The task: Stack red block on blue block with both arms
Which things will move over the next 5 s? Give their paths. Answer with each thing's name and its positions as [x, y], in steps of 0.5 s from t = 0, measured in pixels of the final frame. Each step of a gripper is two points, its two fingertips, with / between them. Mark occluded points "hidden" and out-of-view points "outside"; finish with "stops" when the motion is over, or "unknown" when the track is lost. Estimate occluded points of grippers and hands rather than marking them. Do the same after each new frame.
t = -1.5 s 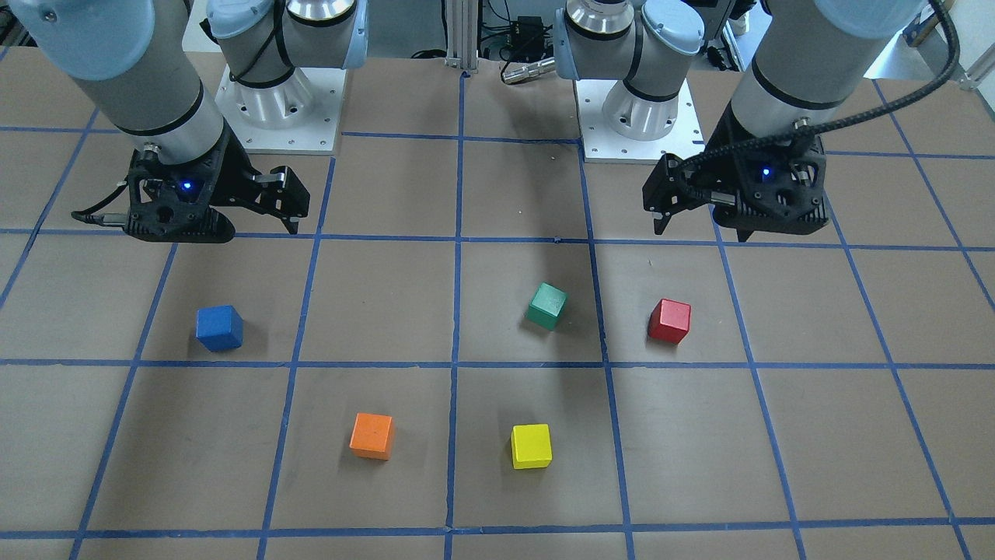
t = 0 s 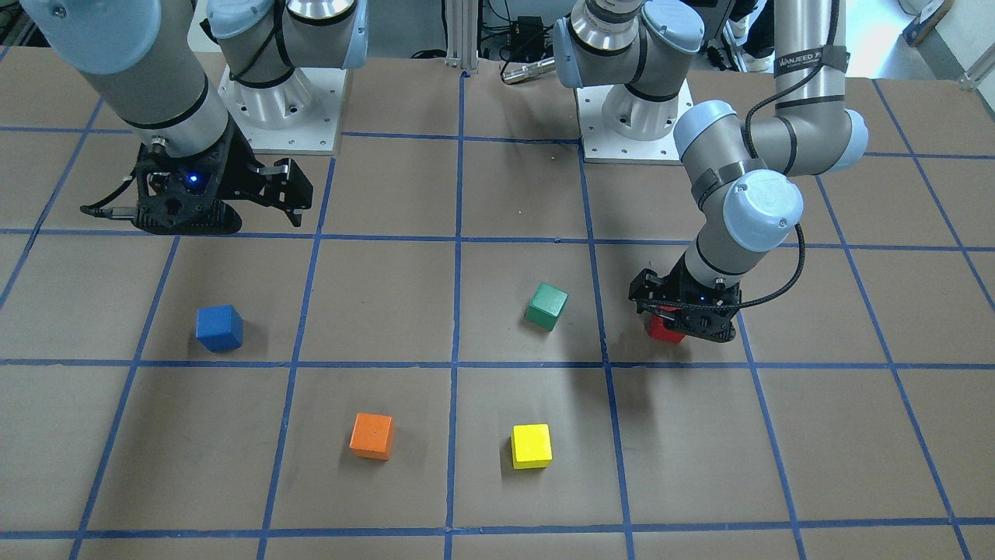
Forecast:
red block: [670, 320] [655, 325] [640, 330] [624, 334] [542, 339] [467, 344] [458, 345] stops
robot's left gripper: [695, 321]/[642, 309] [691, 327]/[641, 316] [680, 331]/[648, 326] [642, 341]/[610, 339] [553, 355]/[518, 355] [483, 354]/[451, 353] [477, 350]/[437, 349] [502, 342]/[443, 338] [615, 315]/[549, 305] [707, 246]/[634, 235] [750, 223]/[670, 215]
robot's right gripper: [297, 222]/[225, 223] [297, 219]/[224, 227] [298, 223]/[224, 230] [298, 228]/[225, 235] [298, 229]/[224, 236] [298, 229]/[225, 236] [298, 228]/[225, 236] [298, 229]/[225, 236] [303, 232]/[231, 239] [336, 250]/[268, 260] [409, 282]/[345, 289]

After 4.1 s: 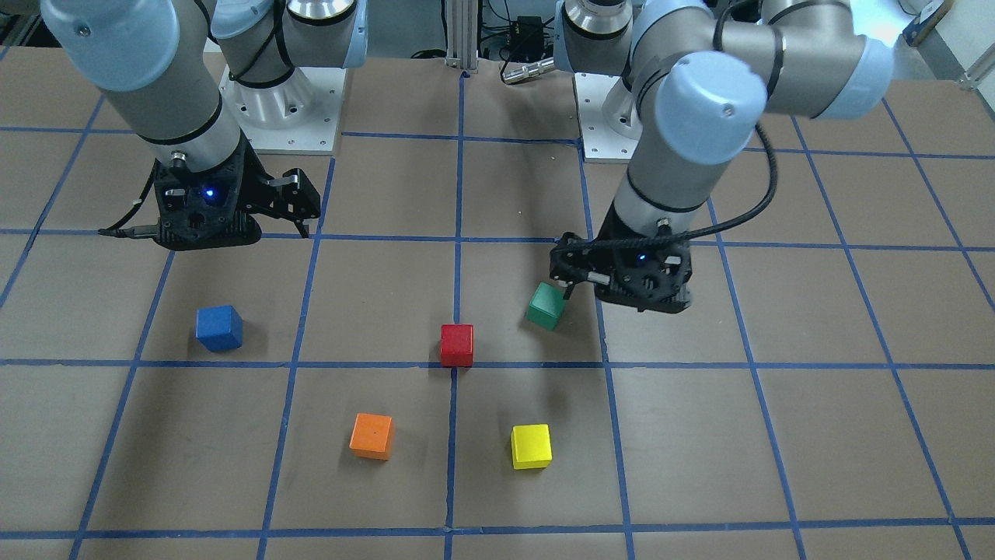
red block: [456, 345] [456, 345] [456, 345] [456, 345] [456, 345] [456, 345] [456, 345] [456, 345] [429, 341] [373, 331] [312, 320]
robot's left gripper: [634, 306]/[567, 295] [716, 235]/[642, 224] [751, 222]/[670, 215] [745, 214]/[665, 206] [743, 214]/[663, 206] [742, 217]/[663, 210] [735, 217]/[657, 209] stops
robot's right gripper: [306, 232]/[234, 240] [345, 255]/[277, 265] [420, 284]/[357, 291] [461, 296]/[402, 301] [480, 315]/[424, 314] [483, 331]/[429, 328] [482, 339]/[430, 335] [472, 341]/[440, 339] [450, 341]/[417, 336] [388, 331]/[354, 322] [346, 315]/[310, 306]

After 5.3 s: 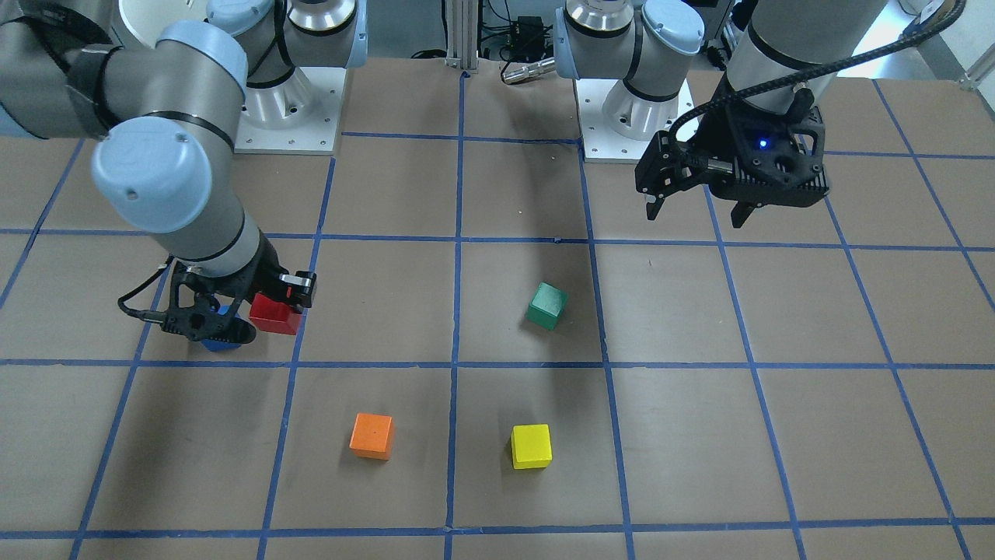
red block: [275, 313] [236, 313] [200, 313] [198, 316] [196, 319] [195, 322] [201, 319] stops
robot's right gripper: [301, 307]/[263, 301] [243, 306]/[202, 306] [225, 302]/[185, 306] [221, 313]/[182, 316] [220, 313]/[182, 318] [217, 314]/[180, 318] [222, 311]/[186, 315] [224, 310]/[188, 314] [232, 309]/[172, 315] [222, 302]/[156, 308] [240, 261]/[166, 264]

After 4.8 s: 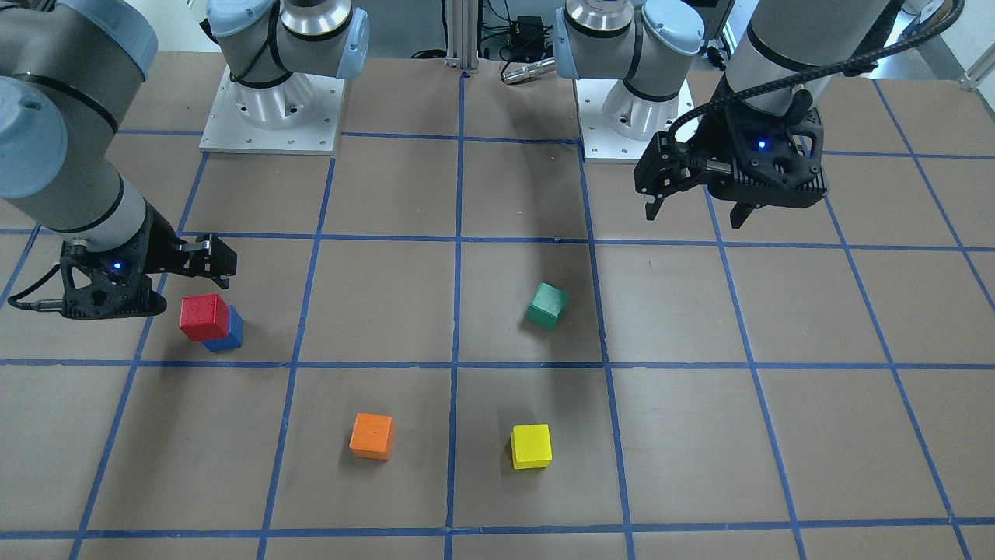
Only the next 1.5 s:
robot's right gripper: [226, 285]/[155, 291] [260, 237]/[182, 237] [263, 218]/[183, 218] [265, 210]/[186, 209]

